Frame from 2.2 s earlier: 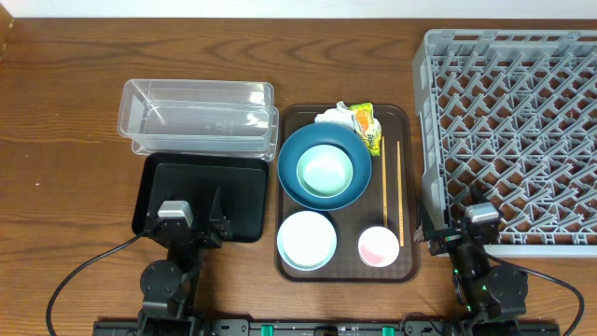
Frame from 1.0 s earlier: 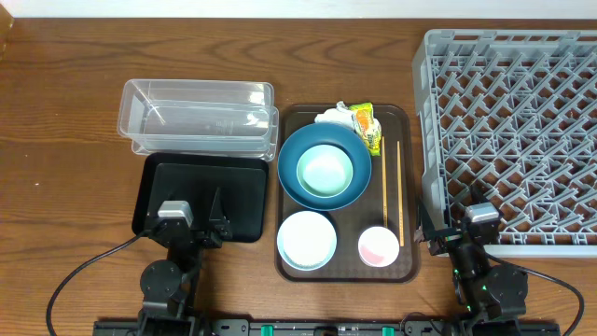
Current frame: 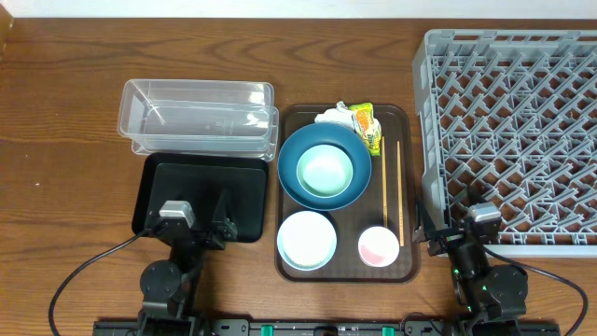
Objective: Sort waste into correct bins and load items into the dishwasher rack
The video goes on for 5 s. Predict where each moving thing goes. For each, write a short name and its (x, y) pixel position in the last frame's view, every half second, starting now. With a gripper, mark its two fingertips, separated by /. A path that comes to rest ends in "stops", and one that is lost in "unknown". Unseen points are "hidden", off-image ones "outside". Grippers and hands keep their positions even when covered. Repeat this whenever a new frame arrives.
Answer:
pink cup: (378, 246) (378, 246) (378, 246) (378, 246) (380, 249) (379, 236) (344, 185) (319, 168) (319, 164) (384, 149) (483, 161)
robot's left gripper: (186, 191)/(227, 191) (200, 181)/(240, 192) (240, 150)/(275, 152) (325, 219)/(356, 236) (362, 238)/(376, 247) (366, 228)/(367, 229) (316, 172)/(317, 172) (284, 163)/(284, 162) stops
robot's right gripper: (417, 197)/(464, 188) (412, 204)/(456, 185) (408, 162)/(455, 152) (424, 138)/(470, 145) (424, 146)/(470, 155) (424, 146)/(470, 155) (402, 162)/(437, 151) (362, 194)/(369, 148) (319, 191)/(325, 156) (376, 169)/(394, 149) (494, 191)/(524, 205)

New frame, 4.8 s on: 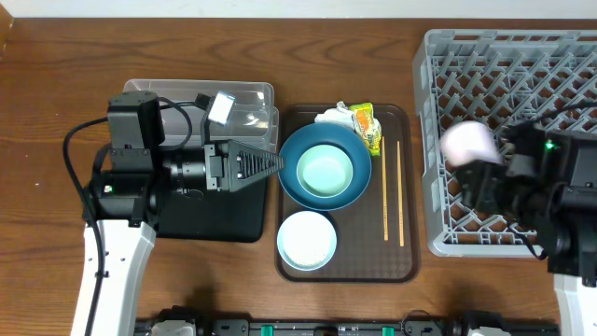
pink cup: (470, 147) (501, 182) (495, 193) hidden hidden (489, 192) hidden (489, 192) stops
mint green bowl: (325, 171) (325, 171) (325, 171) (325, 171) (324, 171) (323, 171) (373, 127) (576, 89) (565, 97) (554, 106) (542, 111)
robot's left gripper: (283, 164)/(284, 162) (283, 164)/(284, 162) (283, 163)/(284, 162) (280, 166)/(284, 165) (193, 224)/(227, 212) (175, 227)/(218, 211) stops
robot's right gripper: (461, 172)/(490, 178) (498, 201)/(527, 217) (474, 194)/(513, 215) (394, 158)/(424, 156) (343, 158)/(362, 156) (349, 167)/(349, 167) (424, 121)/(424, 121) (590, 107)/(590, 107) outside (568, 106)/(573, 105) (525, 101)/(556, 97)

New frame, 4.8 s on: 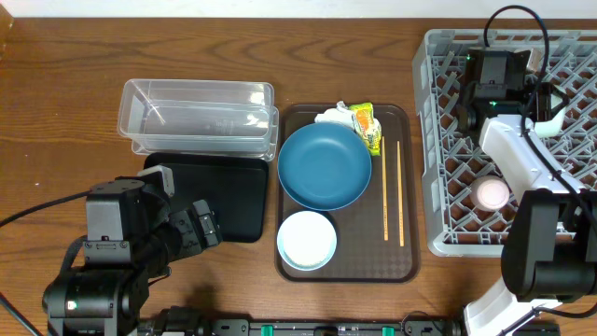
mint green bowl: (547, 111) (535, 111) (524, 111) stops
dark blue plate: (324, 166) (324, 166) (324, 166) (328, 159) (427, 90) hidden hidden hidden (546, 149) stops
robot's right gripper: (541, 102)/(568, 100) (465, 93)/(498, 85) (372, 146)/(395, 144) (367, 165)/(367, 165) (457, 105)/(457, 105) outside outside (590, 91)/outside (509, 65)/(550, 55) (377, 136)/(404, 128) (371, 185)/(391, 185)

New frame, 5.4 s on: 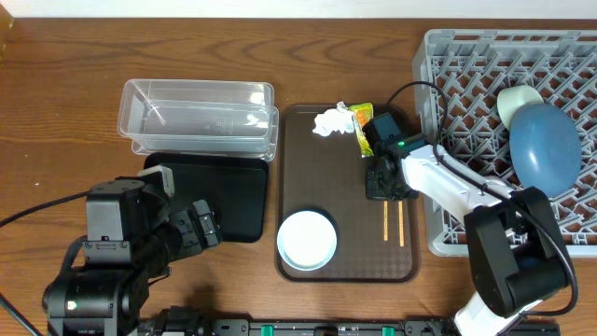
wooden chopstick: (384, 189) (425, 136) (461, 103) (452, 123) (443, 143) stops
wooden chopstick: (400, 194) (400, 194) (400, 194) (400, 194) (400, 194) (423, 157) (451, 111) (452, 120) (446, 138) stops
robot's right gripper: (385, 193)/(385, 193) (410, 149)/(410, 149) (460, 115)/(460, 115) (407, 139)/(430, 135) (387, 197)/(407, 196) (392, 199)/(392, 199) (439, 118)/(439, 118) (434, 126)/(453, 123) (362, 120)/(386, 110) (332, 113)/(360, 105) (329, 128)/(353, 121)

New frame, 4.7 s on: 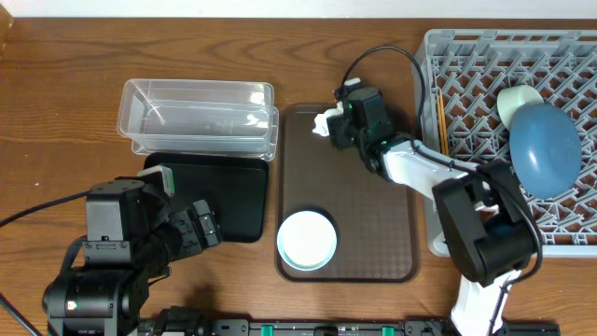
light blue bowl: (306, 240) (306, 240) (306, 240) (306, 240) (306, 240) (306, 240) (306, 240) (310, 228) (283, 200) (254, 187) (239, 185)
white rice: (306, 240) (306, 240) (306, 240) (306, 240) (306, 240) (306, 240) (306, 240) (310, 228) (283, 201) (248, 193) (226, 204)
robot's left gripper: (174, 228)/(218, 211) (175, 228)/(218, 211) (174, 221)/(218, 205) (225, 226)/(267, 223) (281, 223)/(322, 237) (302, 228)/(338, 240) (332, 237)/(353, 242) (337, 237)/(338, 237) (309, 202)/(310, 202) (268, 180)/(269, 180) (242, 177)/(242, 177)
robot's right gripper: (330, 121)/(353, 114) (333, 129)/(360, 121) (344, 149)/(374, 139) (388, 130)/(419, 127) (507, 158)/(562, 175) (505, 157)/(567, 177) stops

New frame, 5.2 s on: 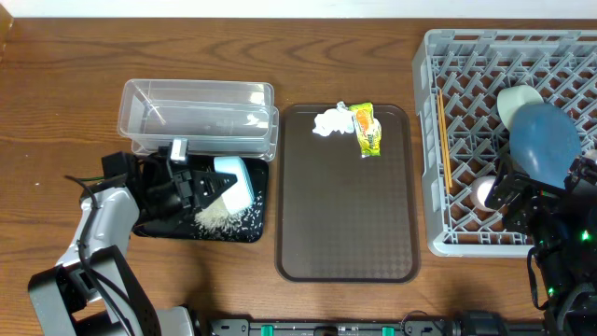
light blue bowl: (234, 184) (232, 180) (230, 182) (241, 172) (252, 163) (301, 141) (401, 117) (459, 147) (451, 146) stops
robot's left gripper: (235, 176)/(235, 175) (235, 174)/(235, 174) (233, 175)/(233, 174) (235, 179)/(235, 178) (250, 187)/(250, 186) (308, 120)/(308, 120) (428, 114)/(428, 114) (471, 141)/(473, 141) (449, 125)/(464, 122) (378, 124)/(402, 109) (327, 107)/(365, 117)
robot's right gripper: (505, 158)/(567, 177) (505, 158)/(567, 177) (505, 158)/(567, 177) (505, 158)/(567, 177) (505, 158)/(567, 177) (505, 158)/(567, 177) (498, 173)/(559, 193) (489, 202)/(549, 222) stops

